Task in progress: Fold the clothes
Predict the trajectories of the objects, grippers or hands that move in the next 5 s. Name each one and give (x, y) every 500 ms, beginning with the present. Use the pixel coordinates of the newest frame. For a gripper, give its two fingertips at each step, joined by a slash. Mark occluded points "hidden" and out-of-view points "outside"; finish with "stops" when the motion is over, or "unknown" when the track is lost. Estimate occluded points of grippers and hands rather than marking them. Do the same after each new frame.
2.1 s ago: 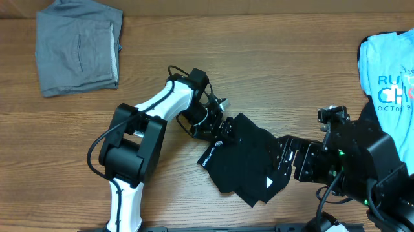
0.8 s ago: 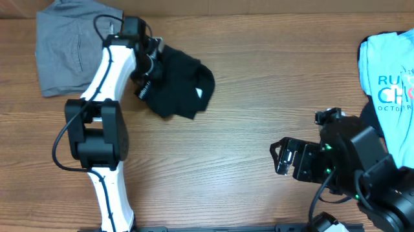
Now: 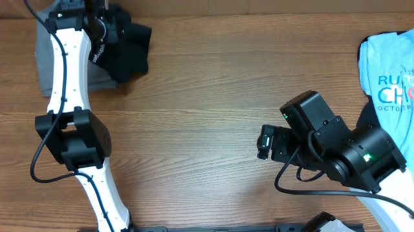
black folded garment: (120, 46) (103, 40) (98, 43) (88, 42) (78, 40) (78, 43) (78, 43) (77, 43) (79, 43) stops
robot's left gripper: (110, 33)/(112, 33) (85, 30)/(86, 29) (74, 39)/(75, 38) (64, 40)/(65, 40) (48, 37)/(51, 36) (36, 47)/(63, 39) (46, 22)/(50, 20) (93, 24)/(94, 23) (97, 27)/(104, 25) (40, 16)/(51, 11) (54, 59)/(65, 54)
robot's right gripper: (260, 144)/(299, 151) (261, 146)/(299, 154) (265, 155)/(304, 163) stops

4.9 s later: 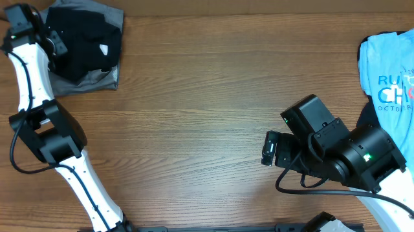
robot's left gripper: (52, 56)/(62, 51) (38, 52)/(62, 39) (31, 47)/(65, 26) (55, 93)/(98, 85) (102, 143)/(142, 149) (108, 146)/(144, 150) stops
robot's right gripper: (266, 153)/(305, 162) (263, 149)/(302, 158) (261, 143)/(298, 152) (286, 160)/(322, 169) (289, 153)/(324, 166) (288, 150)/(323, 163) (288, 150)/(323, 163) (320, 132)/(346, 153) (307, 124)/(333, 130) (303, 127)/(333, 127) (301, 130)/(332, 131)

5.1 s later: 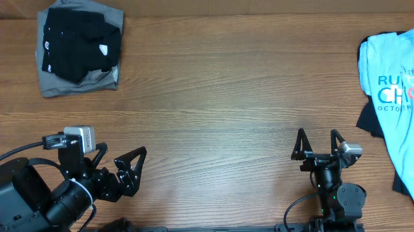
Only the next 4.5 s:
robot's left gripper: (108, 146)/(144, 150) (108, 146)/(144, 150) (108, 146)/(144, 150) (118, 141)/(154, 153) (125, 133)/(157, 141) (115, 133)/(146, 133) (113, 138)/(144, 135) stops

